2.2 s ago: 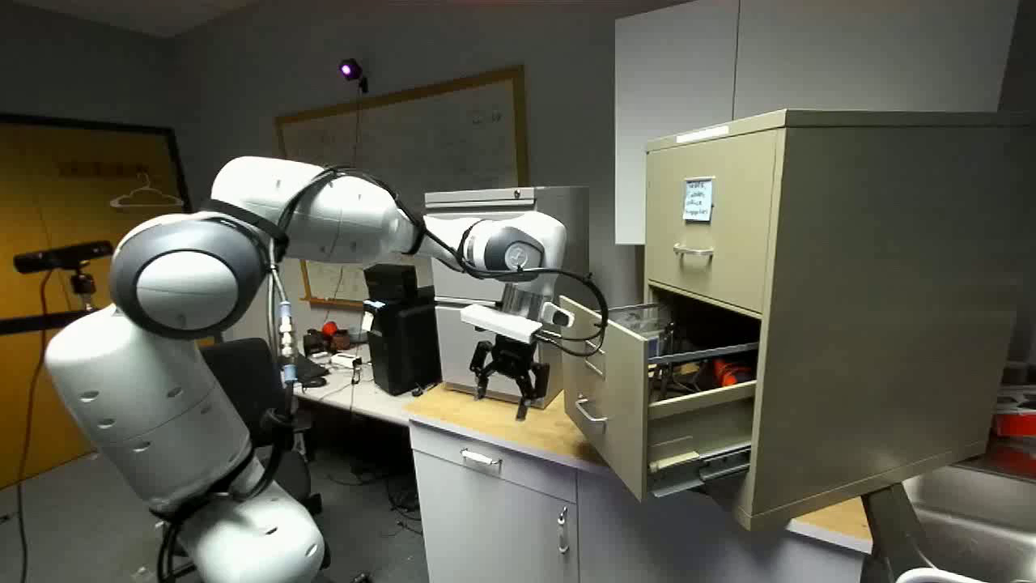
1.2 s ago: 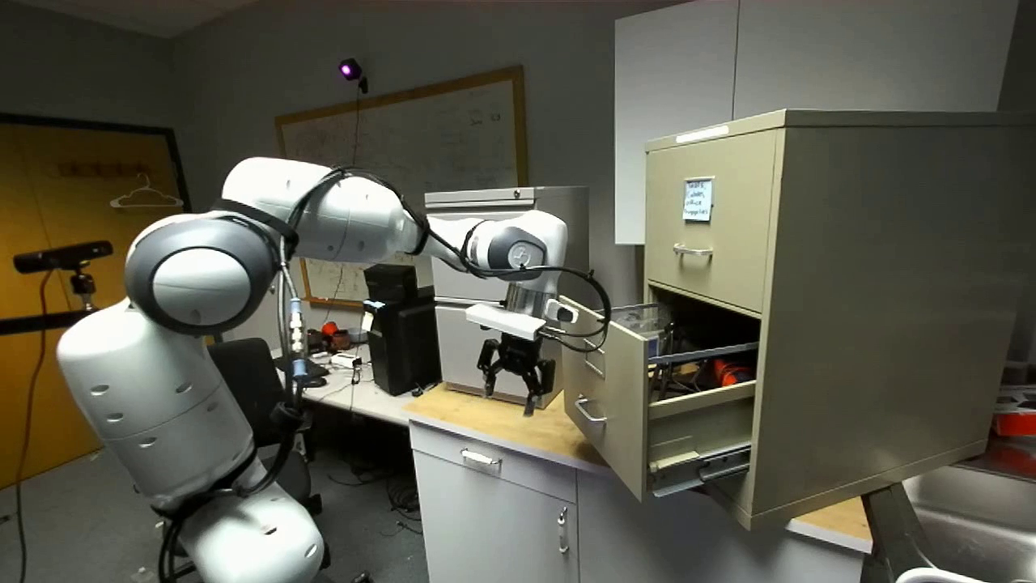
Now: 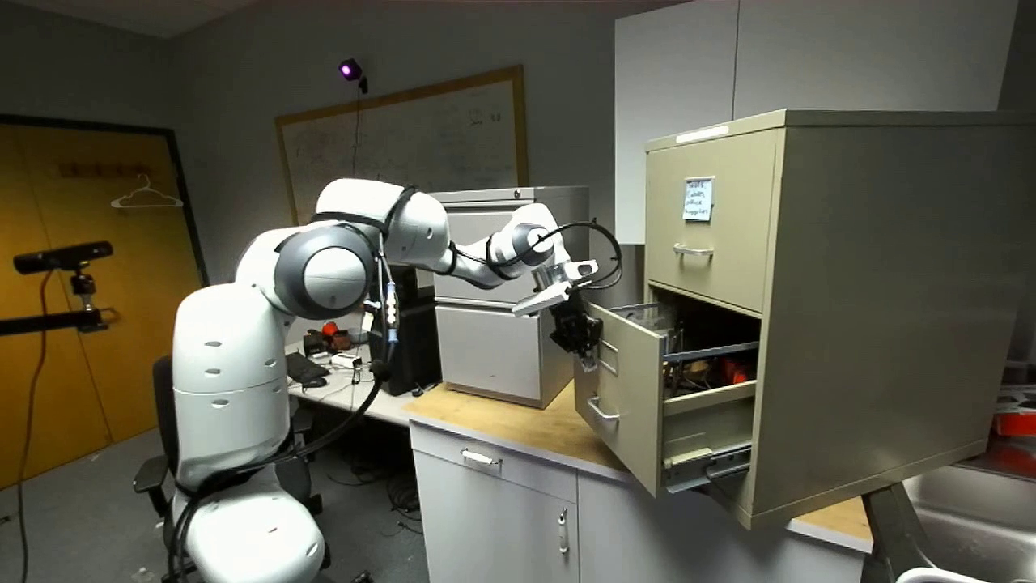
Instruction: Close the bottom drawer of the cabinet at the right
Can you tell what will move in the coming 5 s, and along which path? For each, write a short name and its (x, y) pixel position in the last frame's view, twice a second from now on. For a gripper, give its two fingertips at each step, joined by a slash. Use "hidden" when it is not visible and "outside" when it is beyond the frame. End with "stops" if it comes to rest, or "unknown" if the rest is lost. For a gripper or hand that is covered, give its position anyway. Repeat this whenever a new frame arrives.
beige filing cabinet drawer: (664, 392) (680, 388) (688, 385) (693, 384) (698, 382) stops
gripper: (593, 367)/(589, 368) (638, 364)/(637, 364) (652, 366)/(652, 366) (668, 366)/(667, 366) (675, 369)/(675, 369) (682, 364)/(682, 364) (685, 364)/(685, 364) (687, 364)/(687, 364) (688, 363)/(687, 362) (684, 364)/(684, 363) (677, 349)/(677, 349)

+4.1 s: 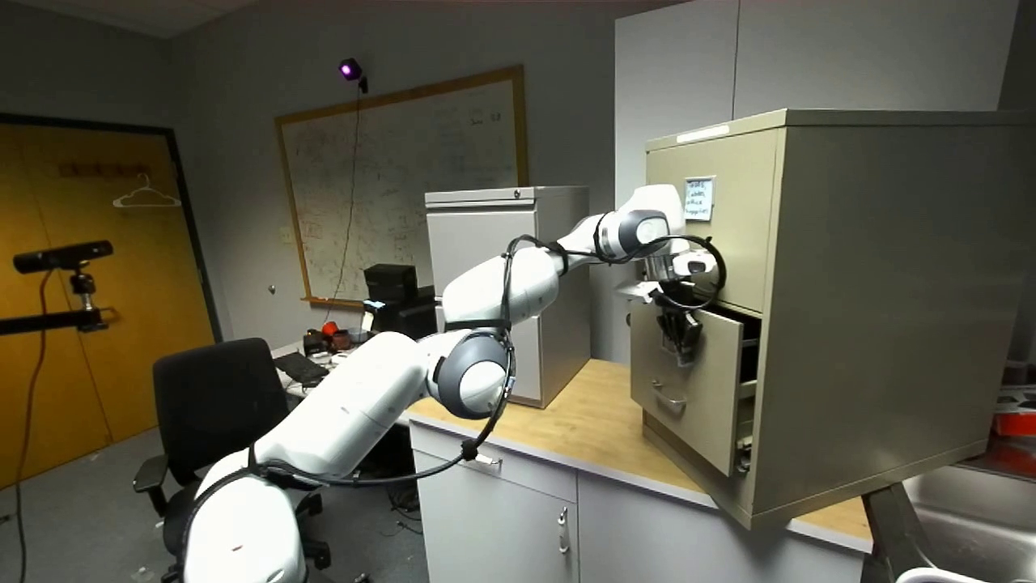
gripper: (688, 363)/(687, 362) (683, 363)/(682, 363) (677, 348)/(676, 348) (676, 347)/(676, 347) (678, 349)/(678, 349) (680, 349)/(680, 349) (680, 348)/(680, 348) (671, 348)/(664, 346) (625, 336)/(604, 334) (609, 343)/(596, 347) (627, 336)/(626, 336)

